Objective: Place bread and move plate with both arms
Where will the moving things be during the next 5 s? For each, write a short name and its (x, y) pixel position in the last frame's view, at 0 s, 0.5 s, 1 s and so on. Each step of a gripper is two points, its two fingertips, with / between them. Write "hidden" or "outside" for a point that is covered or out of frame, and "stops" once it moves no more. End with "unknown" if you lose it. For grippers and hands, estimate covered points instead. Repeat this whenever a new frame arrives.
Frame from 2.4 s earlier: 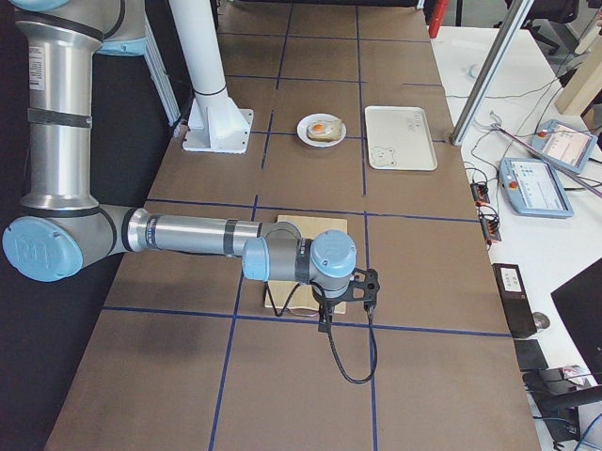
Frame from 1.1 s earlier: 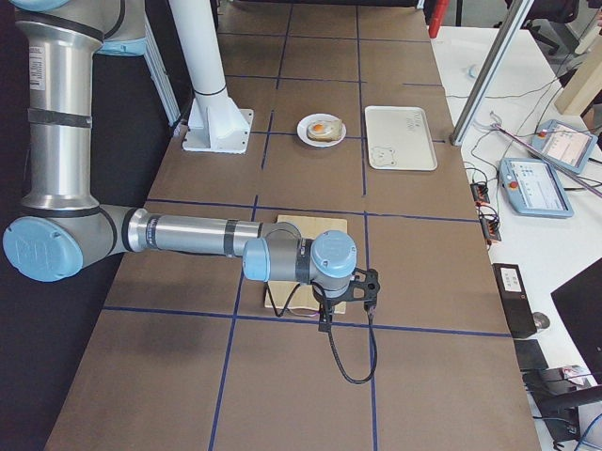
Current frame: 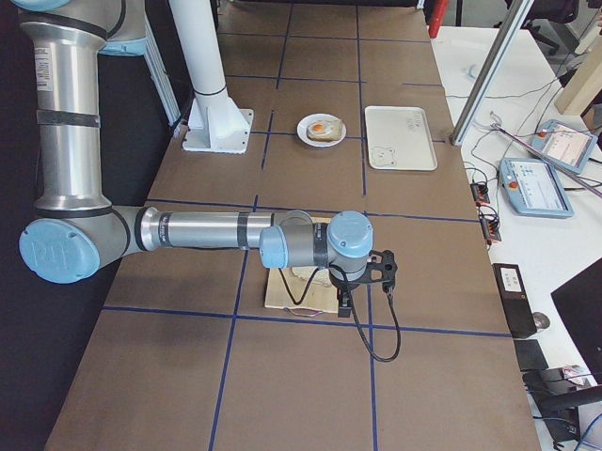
robot's right gripper: (344, 276)/(343, 309) (338, 269)/(335, 301) (331, 258)/(327, 287) (322, 257)/(318, 283) (316, 262)/(312, 288) (314, 266)/(310, 291) (313, 272)/(311, 286) (313, 277)/(312, 281) (313, 269)/(313, 270) (316, 251)/(316, 252) (328, 228)/(327, 229)

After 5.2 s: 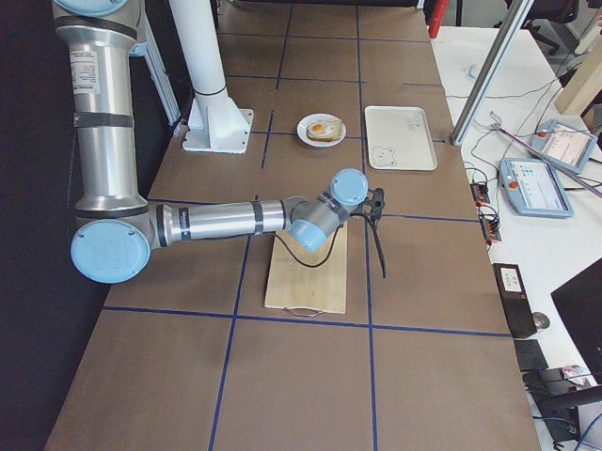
robot's left gripper: outside outside outside outside outside outside outside outside outside (348, 8)/(347, 14) (350, 31)/(352, 33)
robot's right gripper: (340, 208)/(340, 209) (356, 147)/(356, 148) (340, 110)/(340, 111) (321, 114)/(321, 115) (320, 121)/(320, 121) (323, 127)/(323, 128) (321, 128)/(321, 128) (324, 122)/(325, 133) (342, 119)/(341, 141) (365, 135)/(364, 158) (366, 167)/(371, 188)

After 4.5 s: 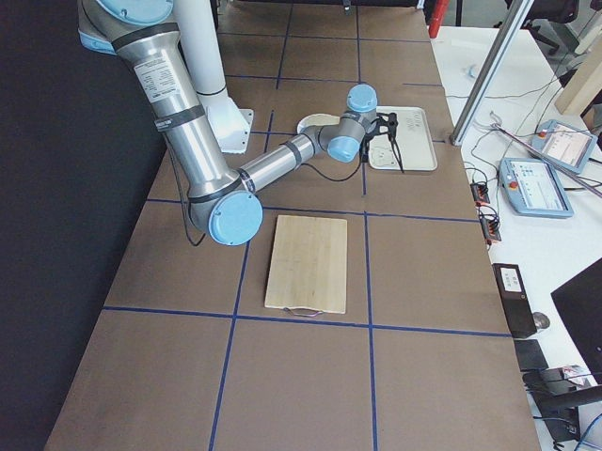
robot's left gripper: (348, 9)/(347, 15) (350, 32)/(352, 34) (346, 61)/(351, 63) (331, 91)/(336, 93) (322, 103)/(326, 105) (323, 110)/(327, 112) (321, 113)/(325, 116) (319, 116)/(322, 118) (317, 117)/(319, 119) stops
robot's right gripper: (365, 136)/(364, 159) (366, 169)/(371, 190) (358, 207)/(366, 232) (358, 218)/(363, 245) (352, 231)/(356, 259) (351, 234)/(354, 262) stops

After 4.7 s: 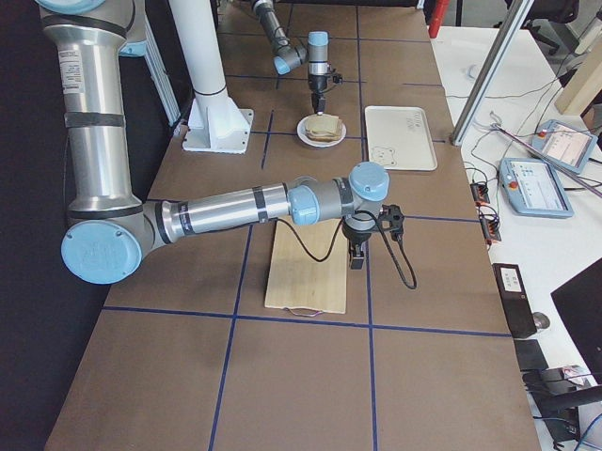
plain bread slice: (324, 125) (325, 127) (326, 129) (327, 130) (335, 126) (344, 121) (354, 117) (383, 121) (399, 125) (403, 127) (403, 127)
round white plate: (322, 131) (323, 132) (325, 134) (325, 135) (332, 131) (341, 127) (351, 122) (380, 127) (396, 130) stops
bread slice with fried egg: (324, 131) (325, 132) (326, 134) (327, 136) (335, 132) (344, 127) (354, 122) (383, 127) (399, 130) stops
robot's left gripper: (317, 119)/(320, 121) (318, 121)/(320, 123) (318, 122)/(320, 123) (318, 121)/(319, 121) (320, 116)/(320, 116) (325, 113)/(325, 112) (338, 109)/(339, 109) (367, 116)/(368, 116) (382, 118)/(383, 117) (385, 121)/(386, 121) (385, 119)/(392, 116)

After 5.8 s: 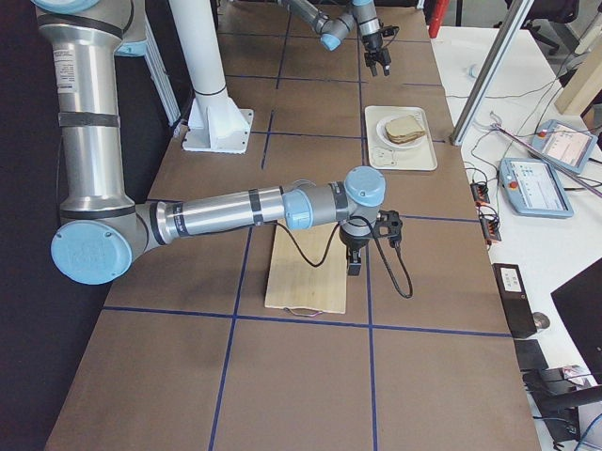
robot's left gripper: (376, 76)/(387, 75) (376, 36)/(382, 37) (374, 7)/(375, 14) outside/(355, 4) outside/(341, 1) outside outside stops
robot's right gripper: (350, 242)/(351, 271) (350, 242)/(351, 271) (349, 247)/(350, 277) (344, 258)/(344, 290) (341, 269)/(341, 302) (338, 273)/(338, 306) (336, 275)/(337, 308) (333, 280)/(333, 313) (328, 290)/(327, 324) (320, 301)/(318, 336) (318, 303)/(316, 338)

